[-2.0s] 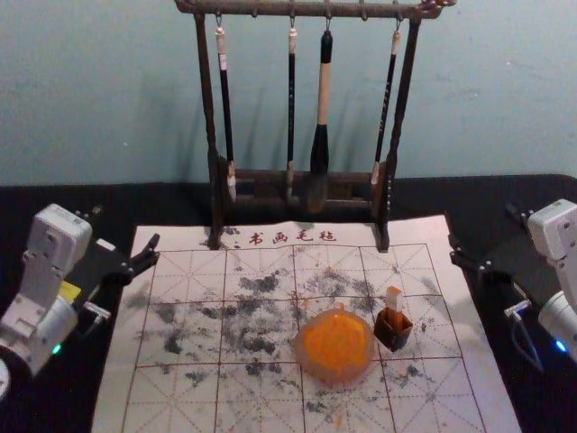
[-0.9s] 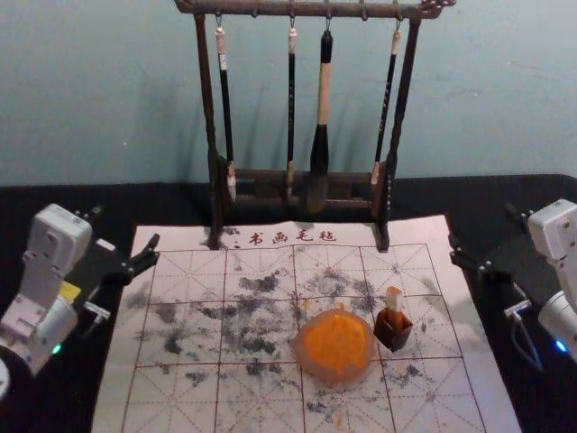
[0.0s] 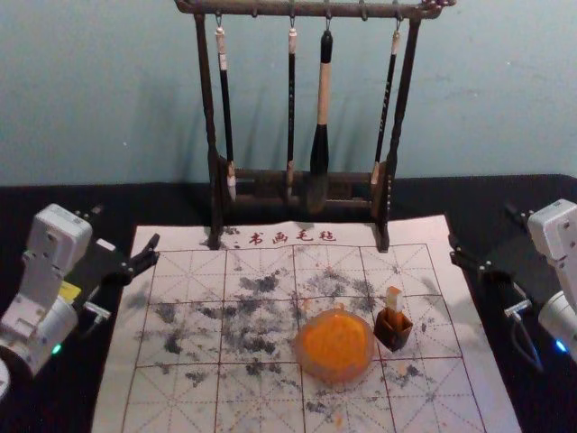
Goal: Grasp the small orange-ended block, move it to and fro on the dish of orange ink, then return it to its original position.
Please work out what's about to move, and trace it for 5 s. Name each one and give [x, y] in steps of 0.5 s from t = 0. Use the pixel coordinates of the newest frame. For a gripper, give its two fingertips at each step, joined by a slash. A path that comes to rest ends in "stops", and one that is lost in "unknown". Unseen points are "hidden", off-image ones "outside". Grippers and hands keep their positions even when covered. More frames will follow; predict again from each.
robot's right gripper: [454, 235]/[506, 207] [454, 235]/[506, 207] [440, 239]/[491, 210] [391, 295]/[432, 263] [376, 308]/[415, 279] [369, 306]/[407, 278] [365, 307]/[402, 280] [365, 307]/[403, 279] [366, 307]/[403, 279] [371, 301]/[397, 283] [381, 296]/[390, 290]

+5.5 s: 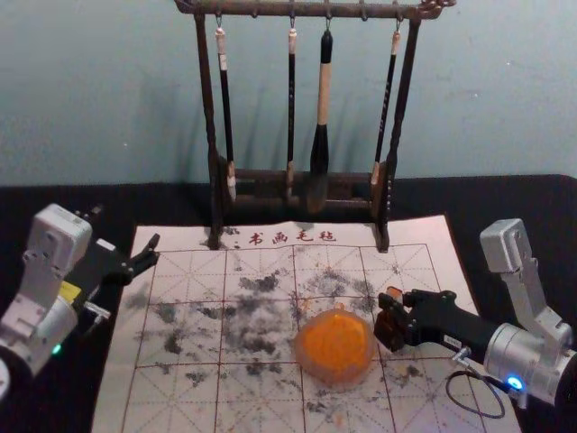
small orange-ended block: [392, 310] [393, 309] [393, 307] [390, 296] [386, 282] [367, 290] [338, 313] [316, 331] [329, 322] [341, 313] [336, 328]
robot's right gripper: [384, 295]/[389, 292] [384, 295]/[389, 292] [385, 292]/[389, 289] [384, 286]/[388, 283] [384, 264]/[388, 260] [344, 275]/[348, 271] [315, 314]/[318, 309] [304, 320]/[307, 315] [313, 301]/[316, 297] [333, 296]/[336, 292] [328, 315]/[331, 311]

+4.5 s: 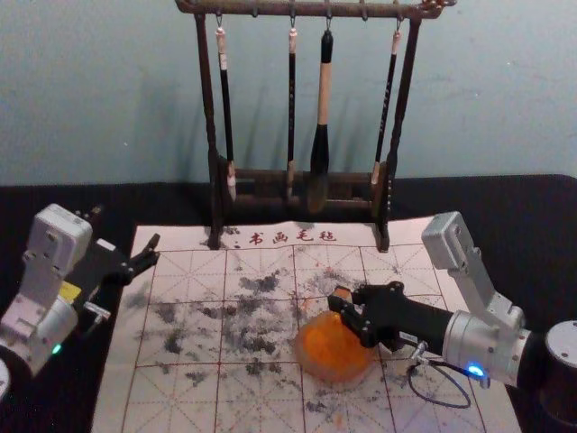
small orange-ended block: [341, 313] [336, 328] [326, 322] [331, 308] [351, 308] [349, 323] [331, 331] [336, 322] [341, 314] [339, 316] [332, 325]
robot's right gripper: [333, 296]/[336, 292] [328, 315]/[331, 311] [317, 307]/[321, 303] [321, 291]/[325, 287] [342, 292]/[346, 288] [341, 310]/[345, 305] [321, 318]/[325, 314] [315, 310]/[319, 306] [326, 295]/[330, 290] [339, 302]/[343, 298] [326, 316]/[329, 311]

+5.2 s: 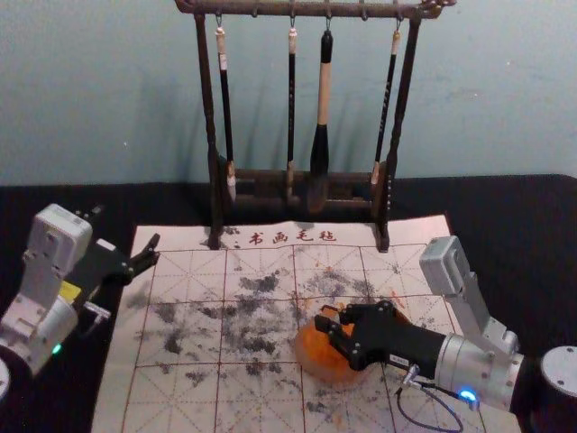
small orange-ended block: [329, 329] [334, 316] [351, 310] [343, 319] [349, 304] [376, 289] [393, 296] [401, 303] [396, 309] [390, 316] [392, 314]
robot's right gripper: [320, 316]/[323, 311] [325, 300]/[329, 295] [342, 294]/[346, 290] [332, 312]/[335, 308] [336, 288]/[340, 283] [382, 263]/[387, 259] [401, 273]/[406, 269] [390, 287]/[395, 283] [385, 296]/[390, 293] [383, 300]/[387, 297] [382, 300]/[388, 295]

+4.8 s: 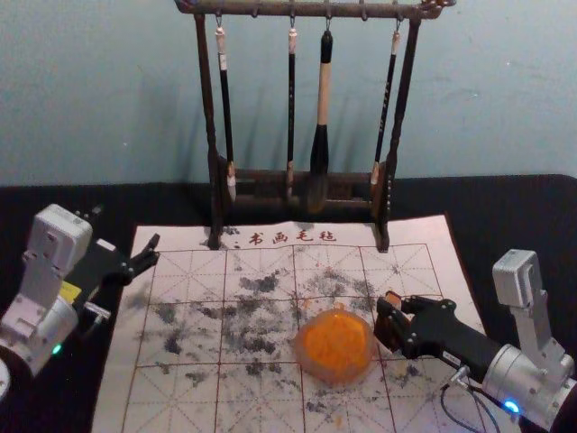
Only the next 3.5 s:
robot's right gripper: [383, 300]/[387, 296] [376, 303]/[391, 290] [366, 310]/[400, 283] [364, 309]/[403, 276] [415, 239]/[467, 216] [451, 286]/[504, 271] [454, 291]/[507, 278] [453, 291]/[506, 277]

